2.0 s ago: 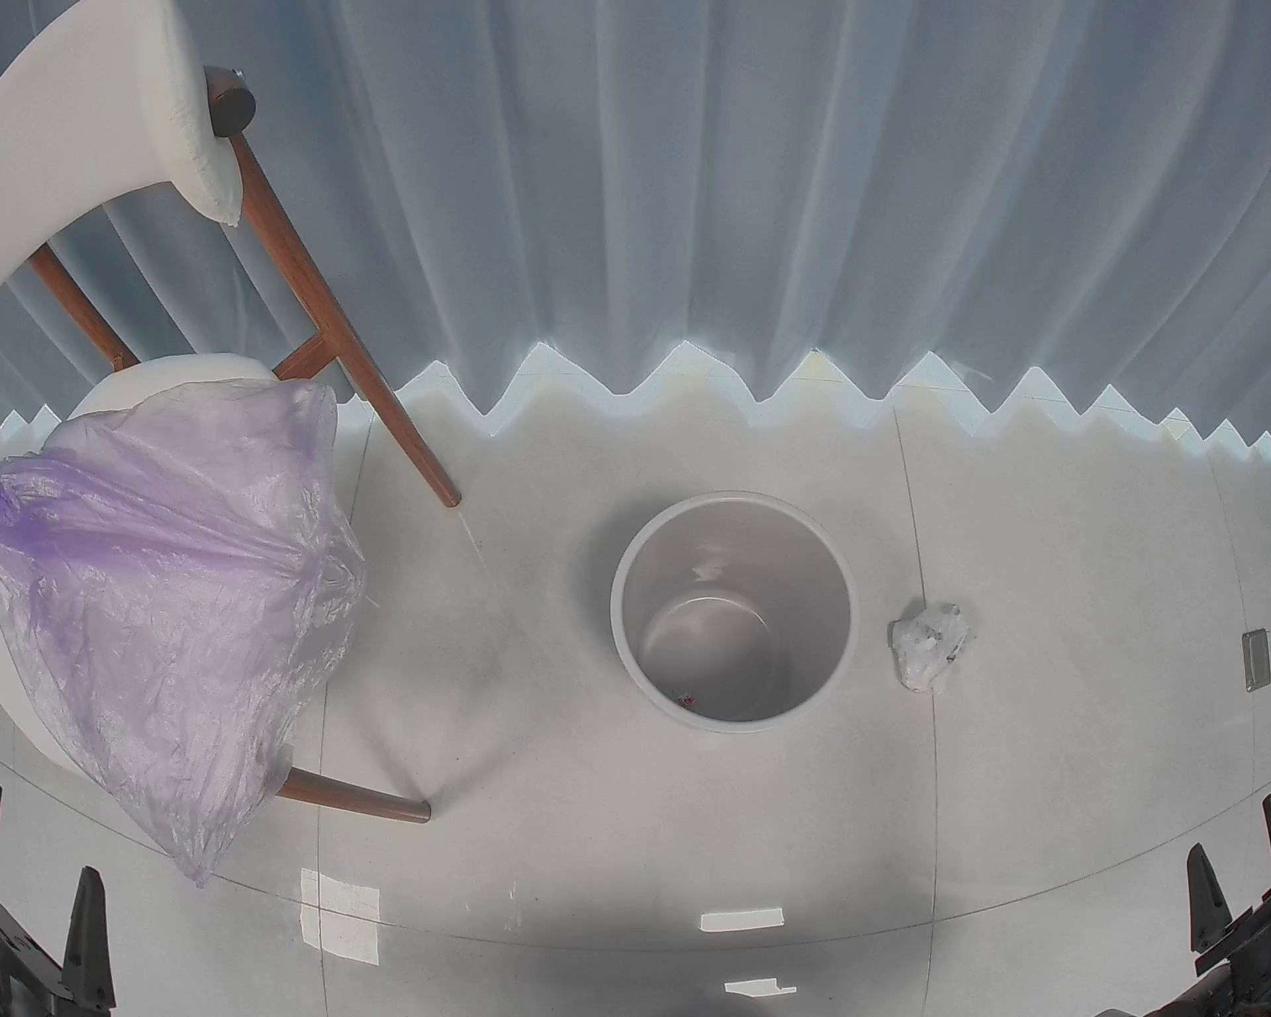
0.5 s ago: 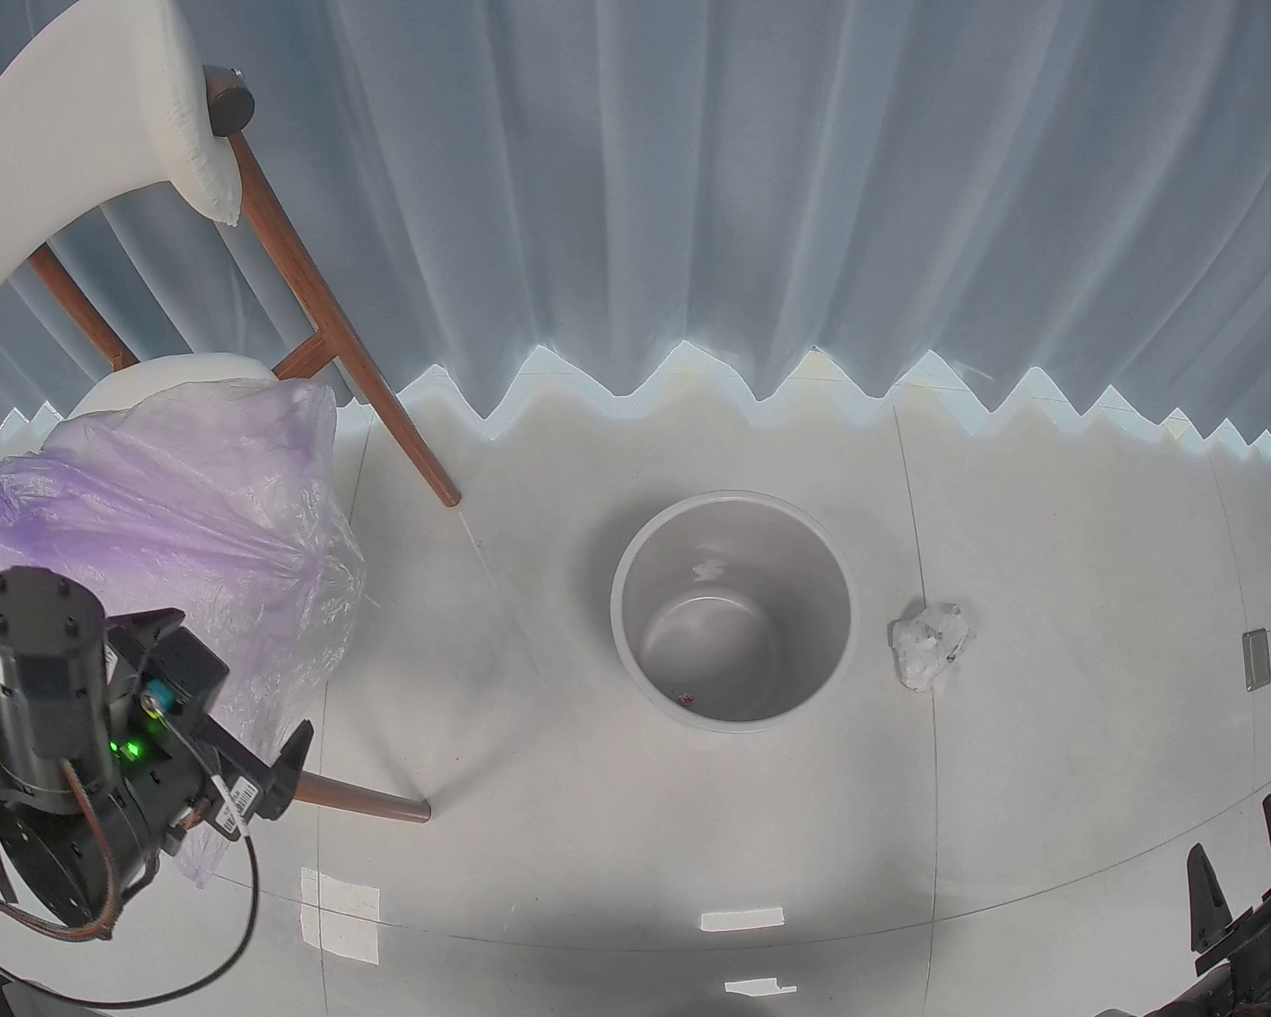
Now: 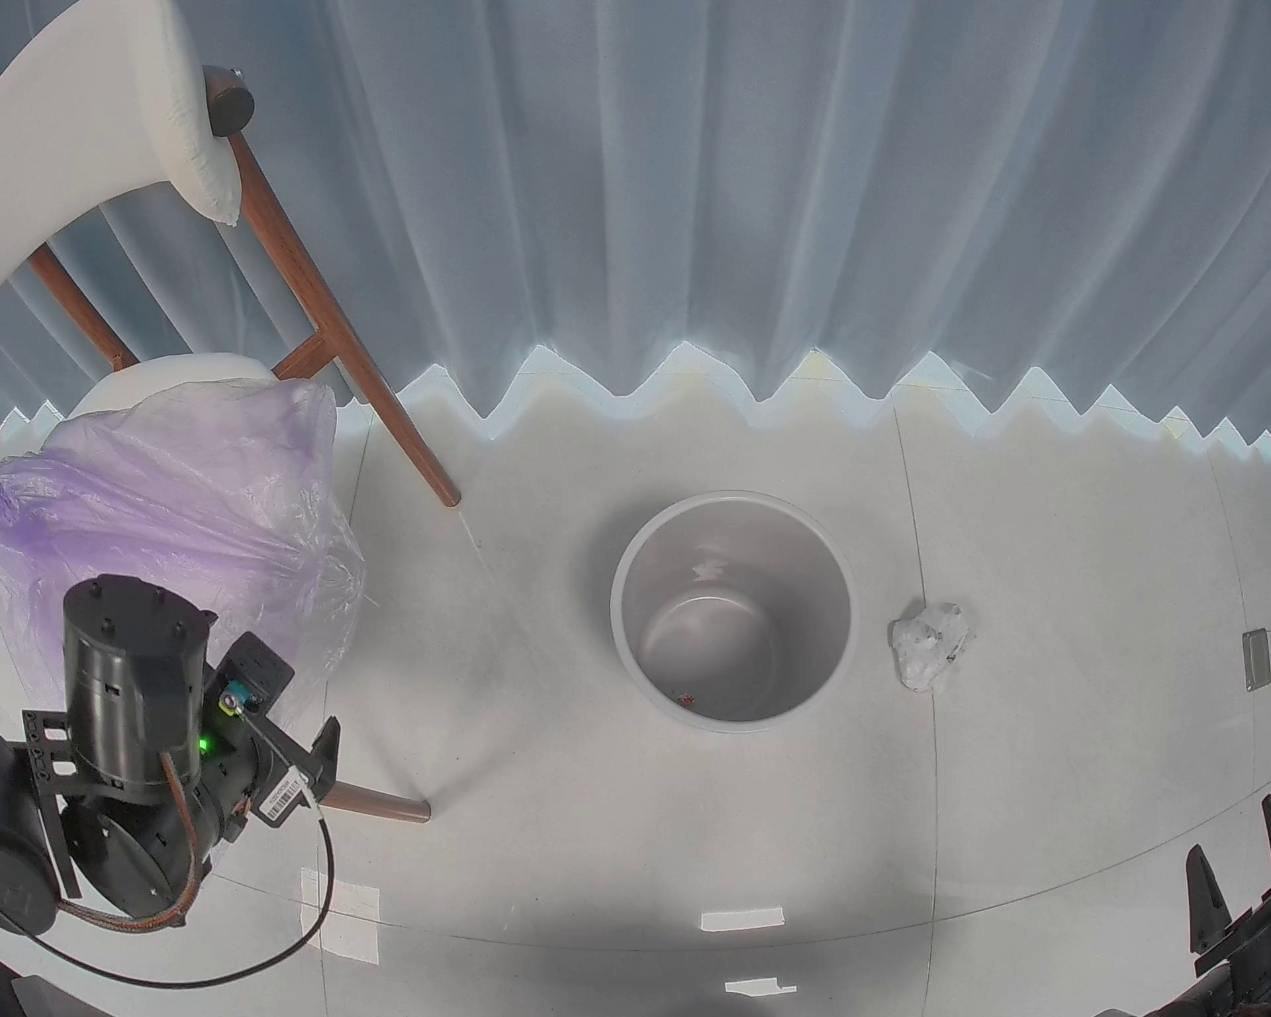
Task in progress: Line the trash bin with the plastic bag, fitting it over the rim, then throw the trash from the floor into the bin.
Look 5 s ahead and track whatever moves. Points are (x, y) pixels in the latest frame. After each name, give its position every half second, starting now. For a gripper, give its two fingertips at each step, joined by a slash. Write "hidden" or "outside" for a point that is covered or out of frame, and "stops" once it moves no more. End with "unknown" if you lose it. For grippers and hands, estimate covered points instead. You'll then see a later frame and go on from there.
purple plastic bag: (175, 584) (175, 584) (177, 580) (184, 576) (241, 570) (402, 551) (526, 576) (680, 597) (802, 606) (768, 571) (753, 583)
robot's left gripper: (217, 624)/(328, 726) (219, 587)/(323, 683) (256, 616)/(284, 641) (232, 554)/(238, 558) (275, 493)/(282, 494) (460, 506)/(468, 510) (630, 459)/(641, 460) (843, 449)/(856, 450) (866, 476)/(877, 477) (680, 502)/(686, 504) (566, 485)/(574, 486)

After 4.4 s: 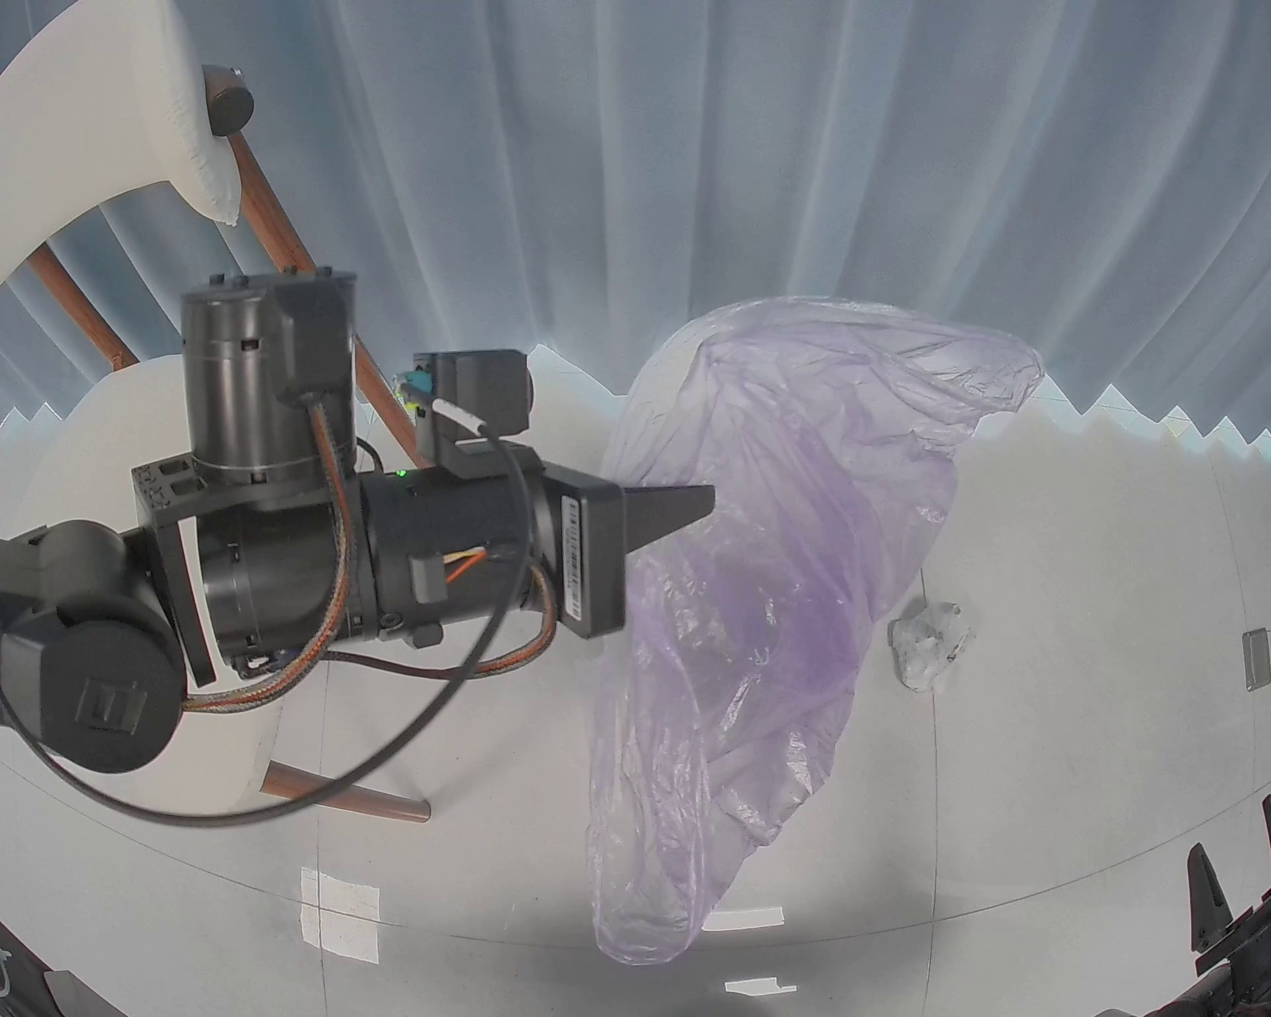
purple plastic bag: (770, 568) (756, 580) (742, 592) (727, 609) (708, 634) (698, 629) (703, 635) (713, 633) (719, 627) (739, 614) (755, 610)
robot's left gripper: (702, 498)/(709, 500) (564, 473)/(571, 473) (730, 528)/(737, 532) (789, 619)/(794, 625) (731, 689)/(736, 696) (736, 682)/(741, 689) (736, 706)/(740, 712) (735, 707)/(739, 713) (740, 677)/(745, 684) (707, 621)/(784, 711) (606, 606)/(739, 718)
robot's right gripper: (1198, 849)/(1265, 805) (1196, 851)/(1265, 806) (1194, 853)/(1264, 805) (1248, 771)/outside (1060, 764)/(1103, 731) (866, 599)/(935, 606) (746, 630)/(824, 598) (736, 605)/(817, 575) (758, 582)/(776, 576) (793, 523)/(798, 522) (831, 528)/(835, 527)

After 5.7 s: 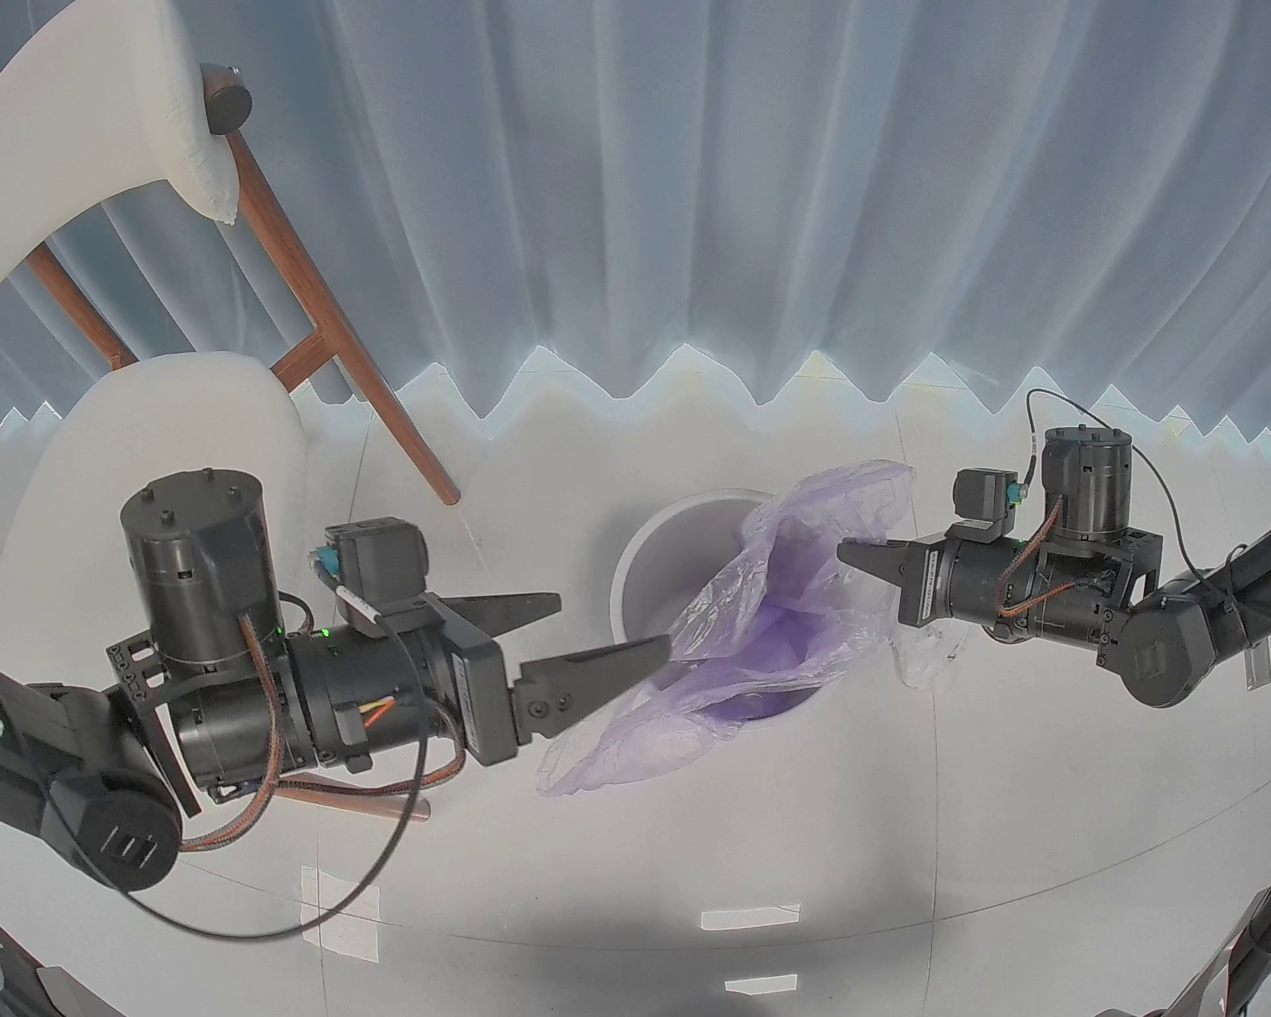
purple plastic bag: (757, 628) (765, 630) (757, 633) (754, 622) (758, 608) (764, 595) (764, 562) (761, 567) (763, 596) (753, 614) (754, 626)
gray round trash bin: (733, 612) (733, 612) (733, 612) (733, 612) (733, 612) (733, 612) (734, 614) (738, 638) (743, 697) stops
robot's left gripper: (560, 603)/(665, 649) (613, 619)/(713, 658) (594, 636)/(685, 659) (591, 660)/(682, 681) (584, 662)/(674, 683) (657, 618)/(661, 618) (667, 492)/(671, 491) (666, 468)/(671, 467) (653, 507)/(658, 506) (617, 556)/(622, 554) (619, 595)/(623, 594)
robot's right gripper: (843, 556)/(847, 555) (845, 574)/(849, 573) (837, 588)/(841, 586) (848, 540)/(853, 539) (872, 504)/(876, 503) (896, 479)/(900, 479) (920, 476)/(923, 476) (909, 510)/(913, 510) (910, 563)/(913, 563) (902, 573)/(906, 573) (896, 589)/(899, 589)

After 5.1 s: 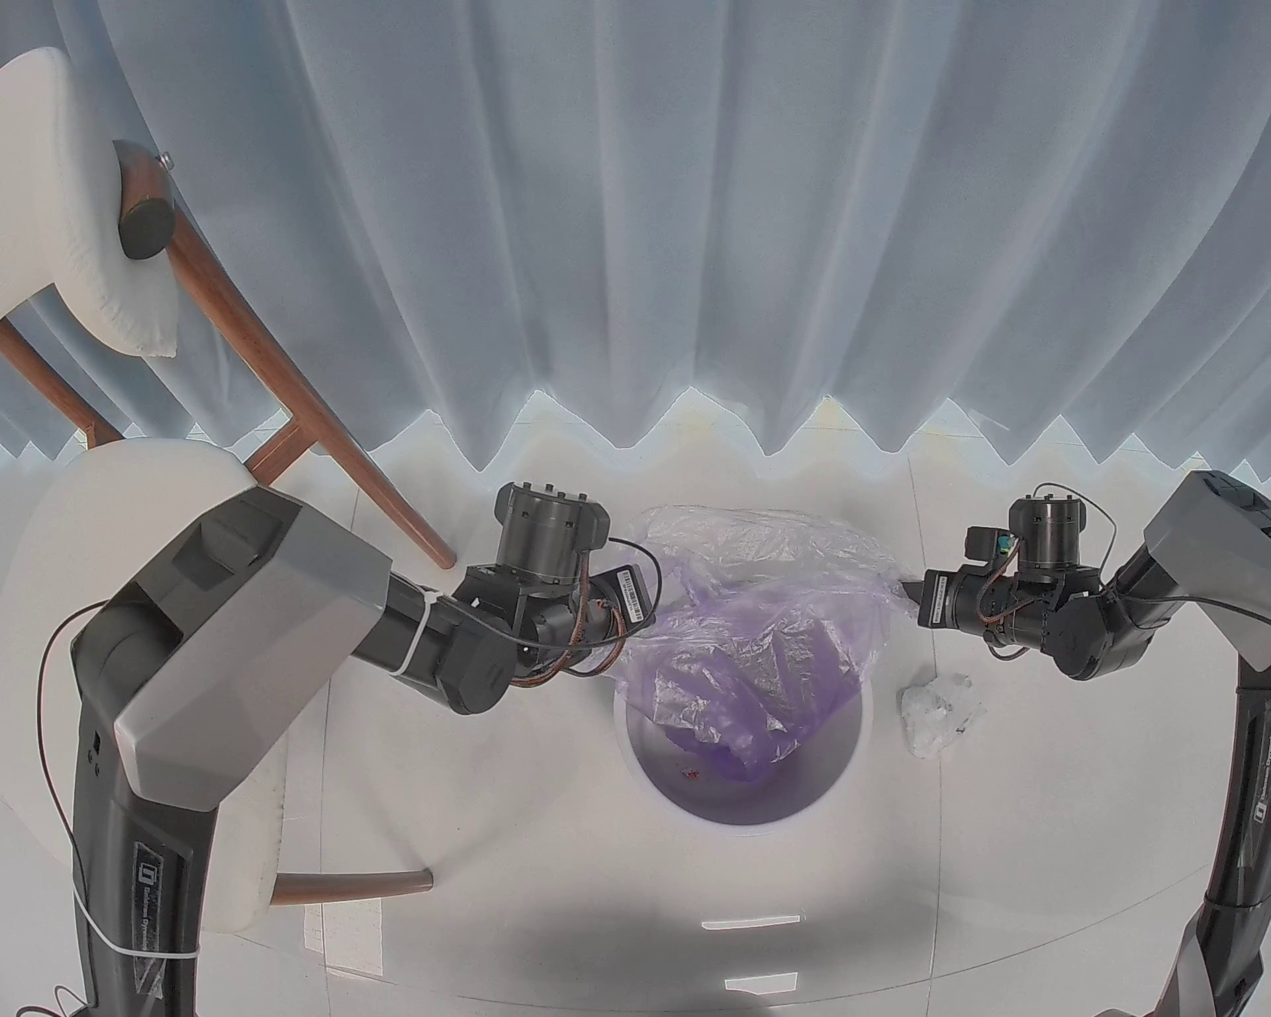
robot's left gripper: (622, 599)/(627, 598) (614, 591)/(619, 589) (627, 590)/(632, 588) (623, 585)/(628, 584) (610, 567)/(615, 565) (613, 564)/(618, 563) (613, 562)/(618, 560) (607, 567)/(612, 565) (561, 608)/(566, 606) (547, 664)/(552, 662) (542, 727)/(546, 725)
robot's right gripper: (895, 590)/(901, 590) (927, 571)/(972, 620) (842, 551)/(892, 630) (867, 510)/(921, 588) (917, 546)/(978, 612) (758, 543)/(834, 621) (745, 487)/(816, 562) (780, 570)/(785, 574) (909, 621)/(914, 622) (941, 529)/(945, 531) (927, 612)/(931, 613)

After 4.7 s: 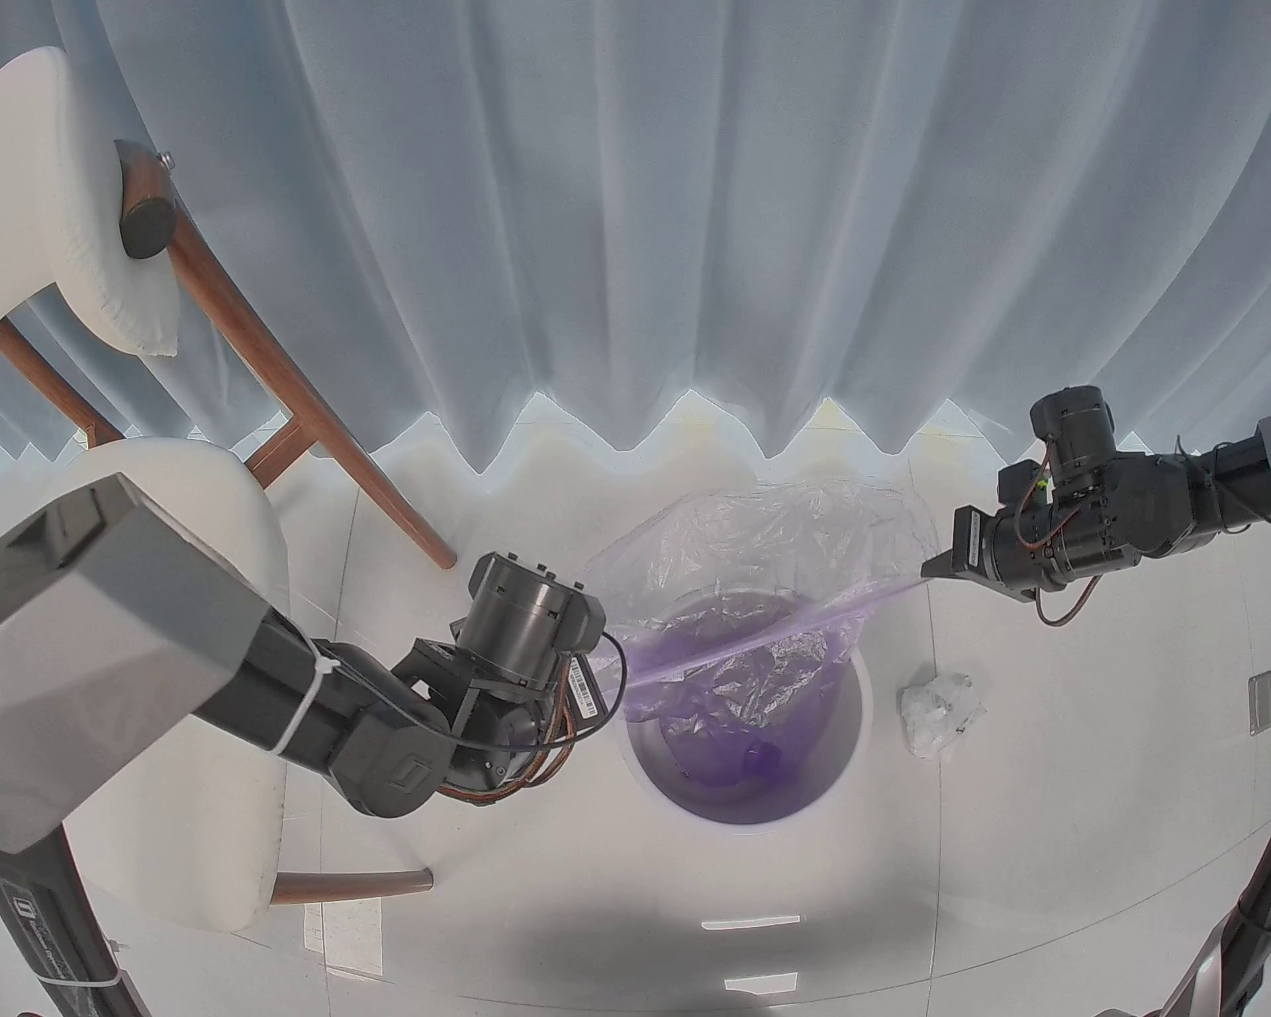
purple plastic bag: (753, 628) (753, 657) (770, 711) (757, 762) (747, 763) (745, 770) (741, 758) (736, 739) (732, 721) stops
gray round trash bin: (743, 705) (743, 705) (743, 705) (743, 705) (743, 705) (746, 713) (742, 701) (737, 683) (732, 665) stops
robot's left gripper: (538, 697)/(544, 695) (546, 729)/(551, 727) (571, 792)/(576, 790) (568, 856)/(574, 855) (562, 836)/(568, 835) (564, 862)/(569, 862) (575, 855)/(581, 854) (562, 808)/(567, 808) (536, 776)/(637, 770) (517, 784)/(626, 807) (536, 770)/(633, 830)
robot's right gripper: (935, 573)/(939, 574) (926, 642)/(930, 643) (945, 740)/(949, 740) (934, 787)/(938, 788) (929, 762)/(934, 762) (932, 774)/(937, 774) (932, 778)/(936, 779) (923, 736)/(927, 737) (900, 729)/(970, 735) (901, 667)/(965, 656) (888, 681)/(943, 625)

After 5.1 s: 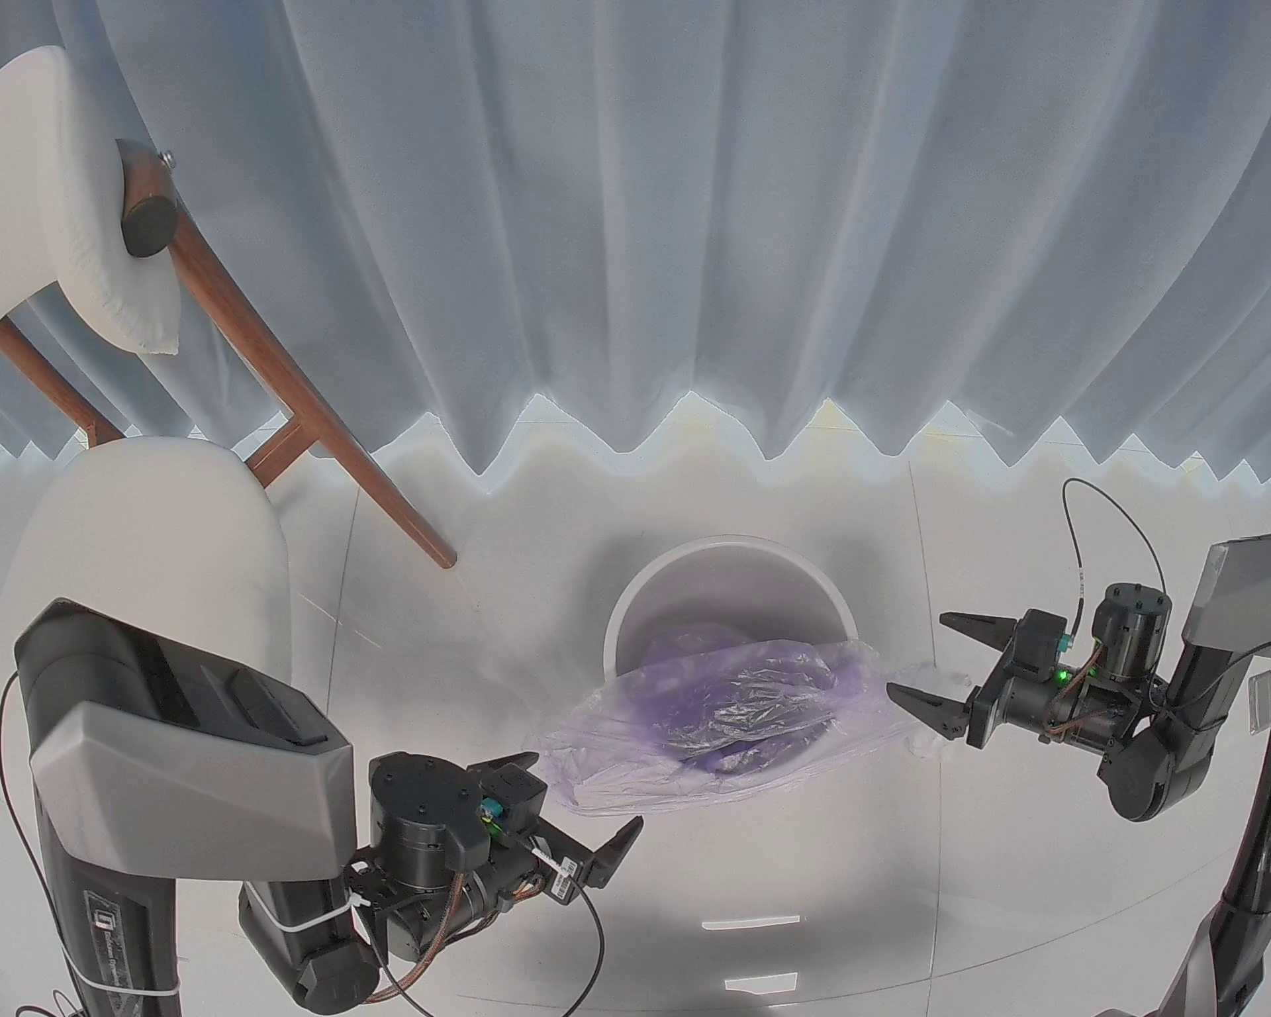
purple plastic bag: (727, 719) (730, 716) (734, 714) (738, 710) (743, 705) (747, 737) (745, 755) (745, 741) (737, 733) (739, 744) (741, 751)
gray round trash bin: (731, 661) (731, 661) (731, 661) (731, 663) (731, 665) (735, 739) (737, 761) stops
robot's left gripper: (535, 761)/(633, 823) (535, 725)/(631, 786) (569, 715)/(630, 752) (601, 694)/(606, 698) (610, 663)/(615, 667) (613, 639)/(618, 642) (612, 659)/(618, 661) (603, 637)/(608, 637) (600, 624)/(605, 623) (597, 650)/(602, 649) (596, 655)/(600, 653)
robot's right gripper: (893, 691)/(945, 625) (899, 706)/(943, 639) (853, 676)/(881, 630) (876, 636)/(879, 632) (883, 633)/(886, 628) (879, 622)/(882, 619) (869, 629)/(872, 628) (865, 606)/(867, 608) (863, 612)/(865, 615) (880, 629)/(882, 631) (885, 635)/(923, 674)

